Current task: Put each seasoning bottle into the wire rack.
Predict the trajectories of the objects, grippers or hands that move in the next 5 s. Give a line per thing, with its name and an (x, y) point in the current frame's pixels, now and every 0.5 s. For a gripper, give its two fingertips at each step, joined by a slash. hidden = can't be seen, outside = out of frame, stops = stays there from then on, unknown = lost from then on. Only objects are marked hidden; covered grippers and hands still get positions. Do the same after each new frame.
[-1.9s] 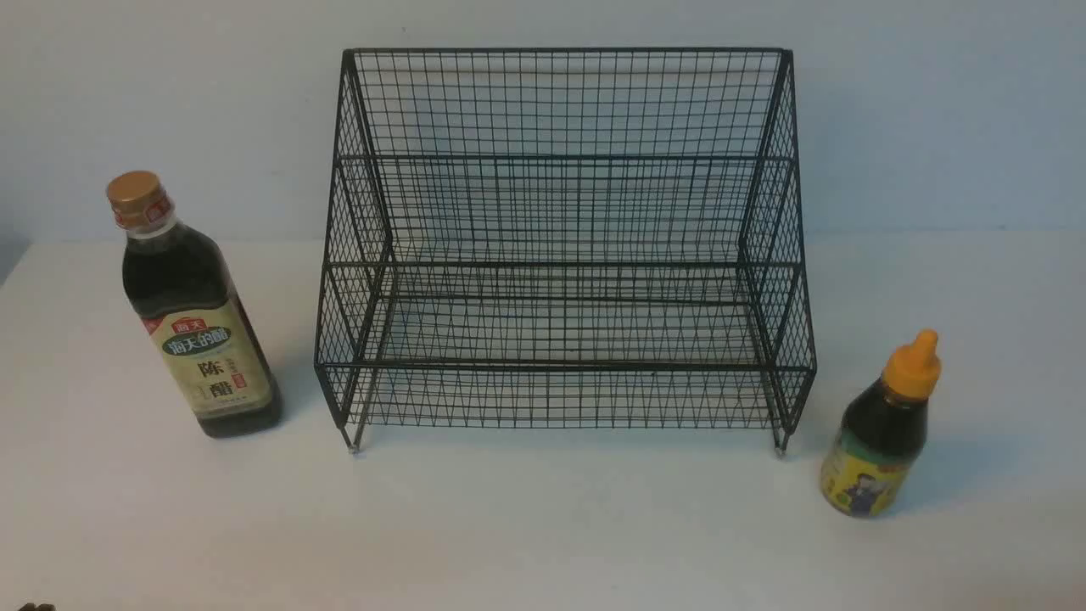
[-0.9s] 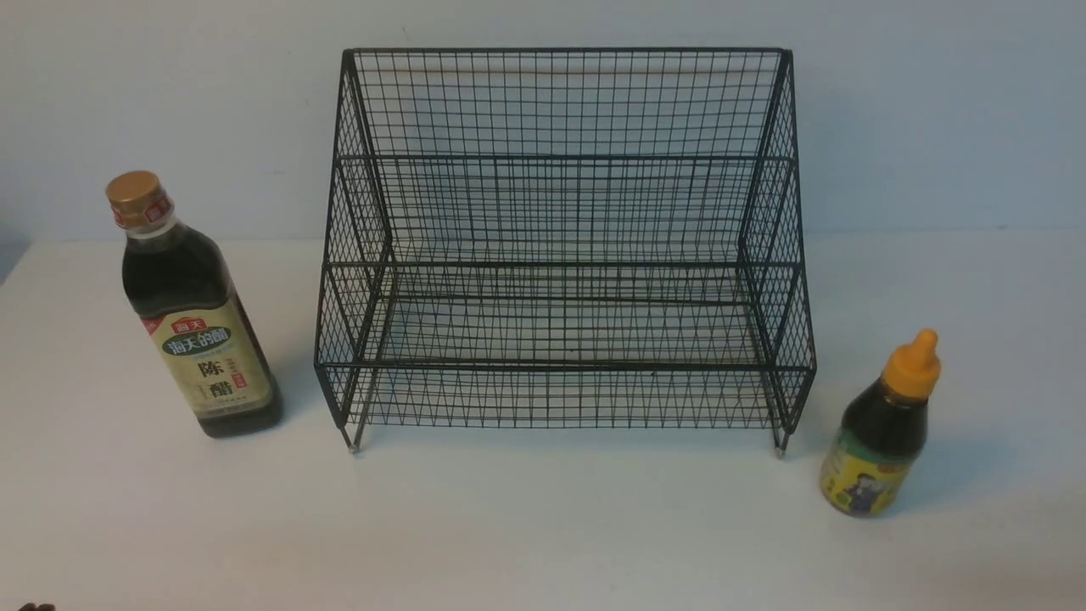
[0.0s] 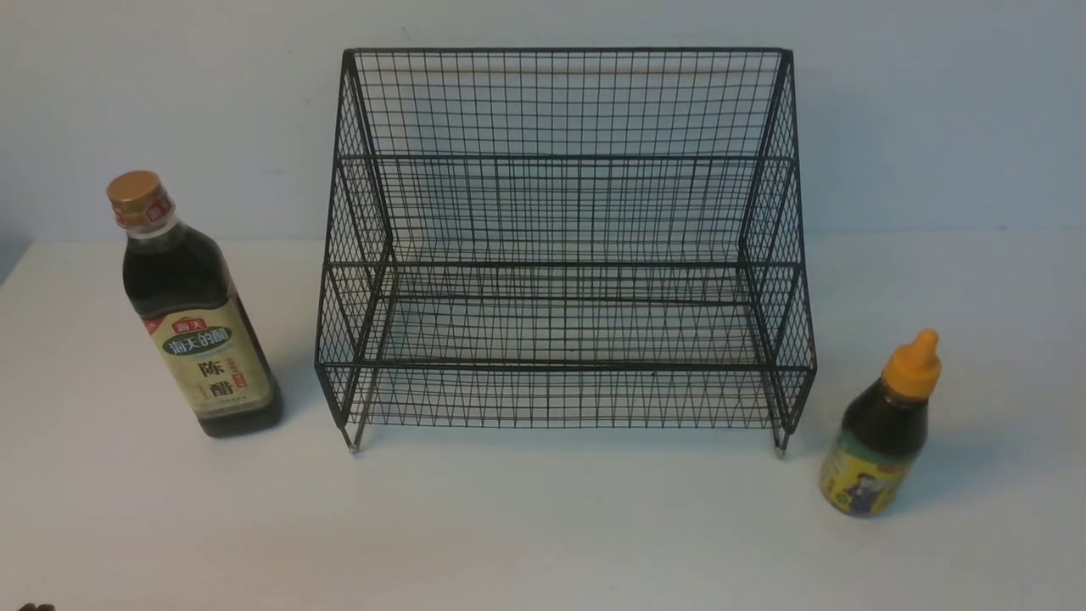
small sauce bottle with orange nozzle cap: (881, 433) (881, 433) (881, 433) (887, 422) (918, 370) (949, 317) (895, 258) (750, 235) (738, 281) (729, 313) (723, 323)
robot's right gripper: outside outside (1032, 327)/(1033, 327) (936, 316)/(978, 305) (871, 351)/(930, 339) (943, 278)/(988, 269) (973, 64)/(1025, 52) (722, 122)/(760, 107) (689, 177)/(723, 160) (707, 230)/(740, 214) (711, 239)/(745, 225)

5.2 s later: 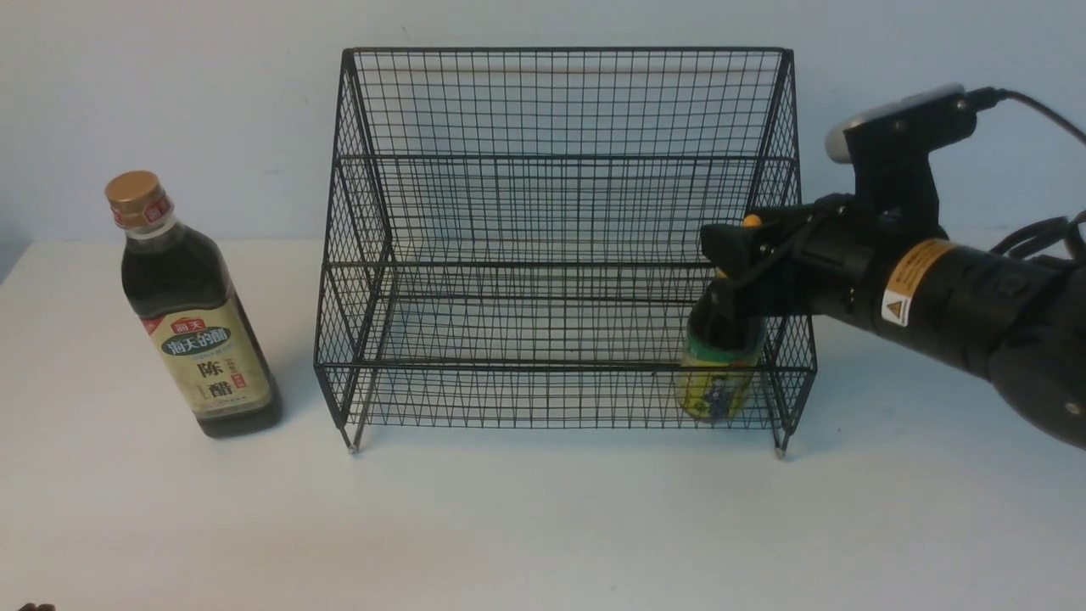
robot's right gripper: (711, 237)/(748, 224) (759, 174)/(803, 159) outside outside outside outside outside stops

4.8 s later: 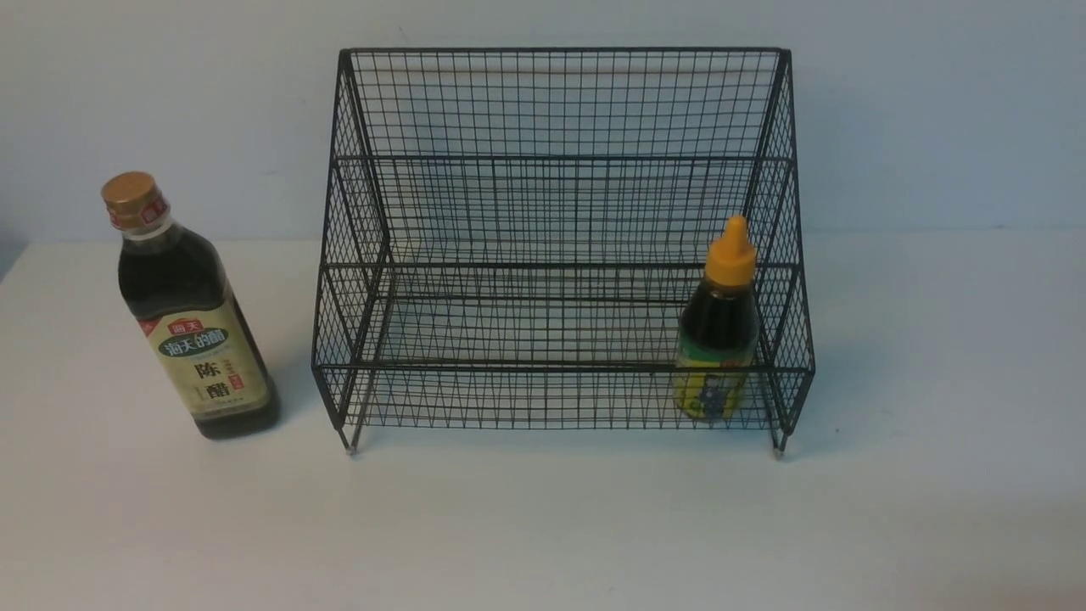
tall dark vinegar bottle with gold cap: (195, 312) (195, 312) (195, 312) (195, 312) (218, 204) (241, 96) (314, 64) (410, 147) (426, 209) (433, 222) (434, 222)
robot's left gripper: outside outside (26, 156)/(126, 147) (112, 185)/(200, 177) (144, 192)/(189, 189) outside outside outside (430, 102)/(469, 109) (424, 94)/(479, 107) outside

